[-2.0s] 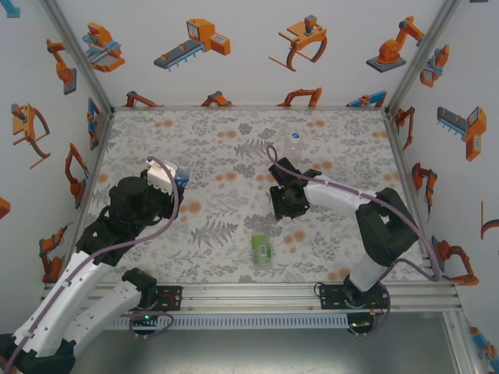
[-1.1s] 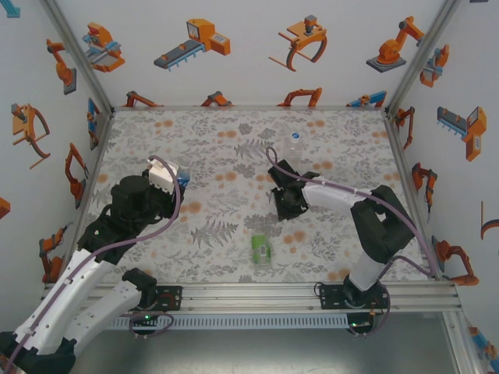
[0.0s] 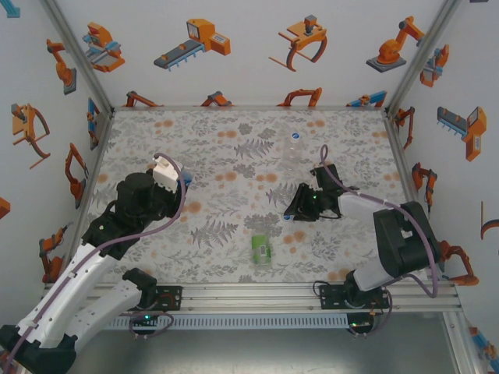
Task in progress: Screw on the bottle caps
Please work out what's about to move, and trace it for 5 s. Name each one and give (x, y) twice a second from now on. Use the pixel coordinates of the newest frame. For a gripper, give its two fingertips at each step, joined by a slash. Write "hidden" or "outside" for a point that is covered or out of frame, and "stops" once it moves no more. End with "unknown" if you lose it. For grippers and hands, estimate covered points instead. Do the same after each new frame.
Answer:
clear bottle with blue label: (182, 182) (182, 181) (182, 181) (182, 181) (182, 181) (182, 181) (182, 181) (182, 181) (182, 181) (191, 184) (210, 197)
white and blue bottle cap: (287, 217) (287, 217) (287, 217) (287, 217) (287, 217) (287, 217) (287, 217) (287, 217) (287, 217) hidden (271, 196)
robot's left gripper: (171, 178)/(187, 186) (170, 178)/(186, 185) (170, 178)/(186, 185) (170, 178)/(186, 185) (170, 178)/(186, 185) (170, 178)/(186, 185) (170, 178)/(186, 185) (170, 178)/(186, 185) (170, 178)/(186, 185) (176, 179)/(191, 188) (211, 186)/(219, 201)
robot's right gripper: (289, 202)/(297, 207) (282, 197)/(293, 200) (279, 201)/(290, 200) (277, 202)/(288, 201) (279, 205)/(288, 204) (279, 205)/(288, 204) (278, 206)/(288, 204) (279, 207)/(288, 206) (279, 206)/(288, 205) (279, 195)/(288, 194) (271, 186)/(277, 179)

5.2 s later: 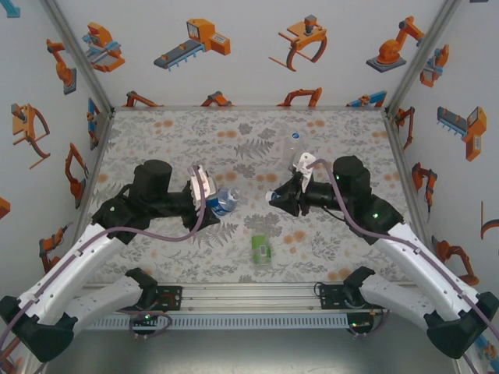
clear bottle with blue label: (218, 204) (223, 216) (224, 221) (223, 221) (223, 222) (222, 222) (222, 222) (221, 224) (220, 223) (222, 218) (223, 212)
white and blue bottle cap: (271, 196) (260, 211) (252, 215) (250, 216) (248, 217) (246, 218) (244, 219) (244, 221) (243, 219) (243, 213) (243, 206)
robot's left gripper: (221, 196)/(225, 213) (226, 207)/(227, 225) (228, 212)/(228, 230) (228, 213)/(228, 231) (228, 211)/(228, 230) (227, 214)/(227, 232) (227, 215)/(227, 233) (224, 217)/(223, 235) (224, 215)/(224, 234) (225, 210)/(226, 228) (226, 198)/(230, 216)
robot's right gripper: (268, 193)/(272, 183) (260, 213)/(259, 200) (251, 218)/(249, 206) (248, 221)/(245, 208) (245, 220)/(243, 208) (243, 225)/(239, 212) (242, 228)/(238, 215) (238, 229)/(235, 216) (235, 216)/(238, 206) (245, 201)/(251, 202) (250, 188)/(256, 192)

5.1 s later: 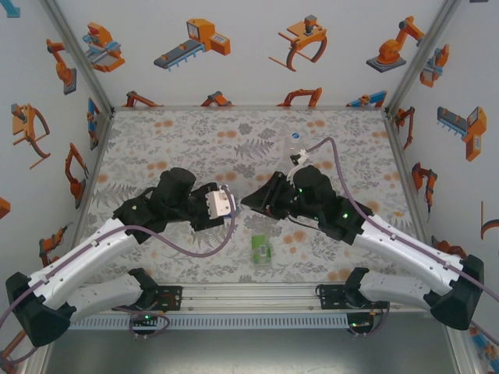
clear bottle with blue label: (223, 211) (225, 210) (227, 209) (230, 214) (229, 220) (229, 221) (228, 221) (228, 219) (232, 213) (235, 209) (237, 216)
white and blue bottle cap: (243, 205) hidden hidden (253, 211) (253, 216) (252, 216) (251, 216) (250, 215) hidden hidden (259, 213)
robot's left gripper: (226, 199)/(230, 216) (231, 198)/(234, 216) (233, 198)/(236, 216) (235, 204)/(236, 222) (235, 211)/(234, 230) (235, 213)/(234, 232) (235, 214)/(234, 233) (232, 210)/(233, 228) (232, 203)/(235, 220) (241, 199)/(242, 218) (242, 208)/(241, 226)
robot's right gripper: (251, 188)/(256, 193) (252, 188)/(260, 193) (251, 185)/(266, 190) (256, 191)/(264, 178) (259, 225)/(255, 200) (255, 228)/(251, 208) (251, 224)/(248, 213) (248, 203)/(252, 196) (257, 191)/(262, 195) (258, 186)/(272, 183) (257, 214)/(259, 192)

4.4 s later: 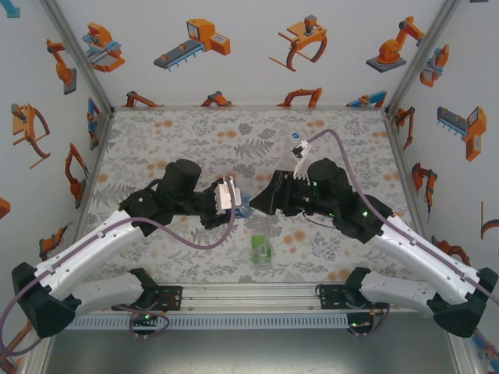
clear bottle with blue label: (235, 207) (236, 215) (237, 219) (236, 221) (234, 220) (236, 211) (239, 208) (237, 213) (236, 219) (236, 215) (236, 210)
robot's left gripper: (240, 199)/(242, 217) (242, 206)/(242, 224) (243, 211)/(241, 230) (243, 213)/(241, 231) (240, 214)/(239, 232) (237, 202)/(239, 219) (243, 199)/(245, 217) (241, 208)/(241, 227) (241, 211)/(240, 230) (239, 213)/(238, 231) (236, 201)/(238, 219)
robot's right gripper: (256, 187)/(270, 188) (257, 206)/(262, 186) (259, 224)/(256, 204) (257, 224)/(255, 209) (252, 212)/(253, 202) (262, 190)/(267, 193) (264, 188)/(276, 185) (262, 214)/(264, 191) (257, 226)/(254, 208) (254, 220)/(253, 208) (257, 189)/(262, 188)

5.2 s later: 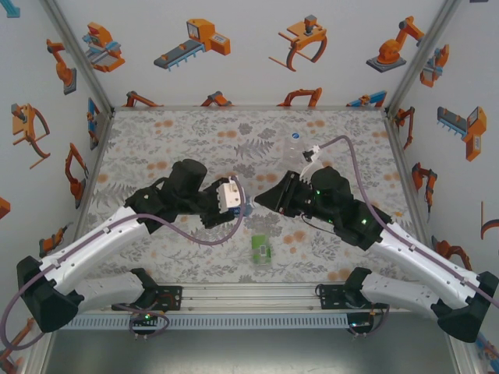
clear bottle with blue label: (236, 208) (236, 213) (236, 218) (235, 221) (234, 223) (232, 218) (232, 210) (235, 210) stops
white and blue bottle cap: (255, 201) (256, 207) (257, 213) (258, 218) (256, 219) (253, 213) (251, 205) (254, 206) (256, 209) stops
robot's left gripper: (238, 198)/(241, 215) (243, 197)/(245, 215) (242, 209)/(242, 227) (241, 215)/(240, 233) (241, 216)/(240, 234) (234, 212)/(235, 230) (234, 195)/(236, 213) (237, 200)/(238, 217) (238, 203)/(238, 221) (240, 205)/(239, 223) (240, 207)/(239, 224)
robot's right gripper: (264, 185)/(269, 187) (265, 180)/(275, 178) (260, 220)/(261, 198) (258, 226)/(255, 206) (254, 227)/(252, 212) (249, 207)/(252, 198) (260, 183)/(265, 186) (268, 181)/(278, 176) (255, 217)/(257, 198) (253, 219)/(253, 201) (252, 219)/(252, 206)

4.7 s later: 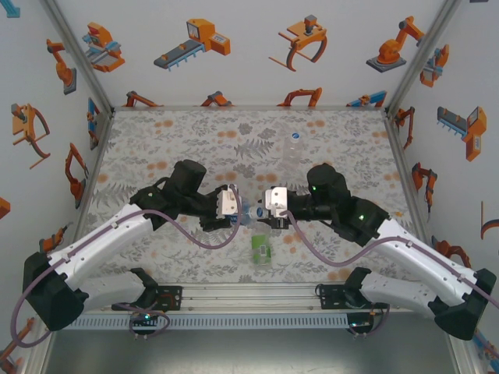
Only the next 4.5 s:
robot's left gripper: (240, 206)/(240, 224) (240, 208)/(239, 225) (233, 203)/(234, 220) (229, 202)/(231, 219) (237, 203)/(237, 221) (239, 206)/(238, 224) (239, 207)/(238, 225) (234, 200)/(234, 218) (230, 197)/(232, 214) (235, 199)/(236, 217)
robot's right gripper: (253, 219)/(253, 202) (251, 218)/(252, 207) (251, 193)/(256, 192) (253, 191)/(258, 194) (252, 198)/(259, 185) (252, 222)/(251, 205) (250, 219)/(249, 207) (248, 195)/(253, 190) (254, 188)/(258, 192) (250, 184)/(260, 181)

